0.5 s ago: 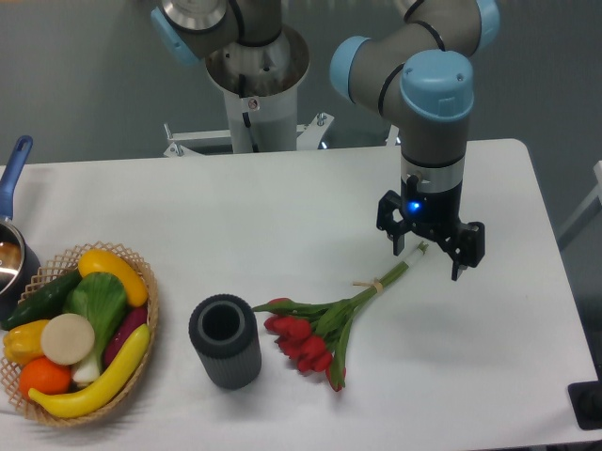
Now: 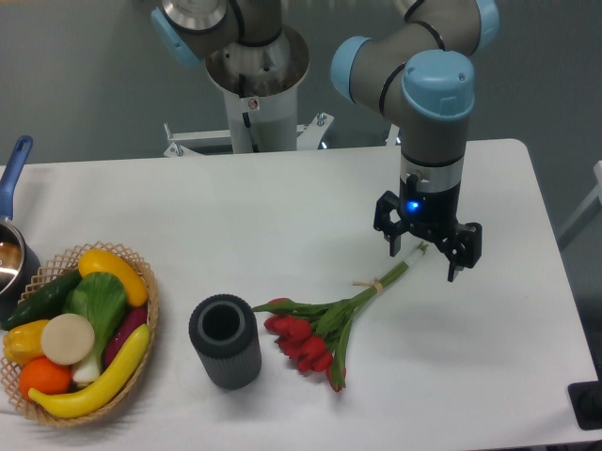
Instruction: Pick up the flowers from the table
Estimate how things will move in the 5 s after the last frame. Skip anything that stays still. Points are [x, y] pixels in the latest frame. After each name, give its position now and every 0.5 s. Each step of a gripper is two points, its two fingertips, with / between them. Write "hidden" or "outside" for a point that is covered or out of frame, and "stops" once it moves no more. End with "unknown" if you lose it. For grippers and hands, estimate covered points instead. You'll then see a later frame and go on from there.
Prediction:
red tulip bouquet: [332, 319] [332, 319] [332, 319] [332, 319] [332, 319] [332, 319] [331, 319] [329, 320] [331, 320] [347, 312] [333, 291]
gripper: [453, 275]/[400, 253] [437, 279]/[385, 257] [412, 284]/[363, 261] [387, 308]/[345, 281] [370, 316]/[331, 287] [359, 320]/[321, 290] [352, 319]/[322, 294] [346, 316]/[331, 304] [348, 315]/[337, 305] [383, 298]/[368, 290] [363, 287]/[345, 278]

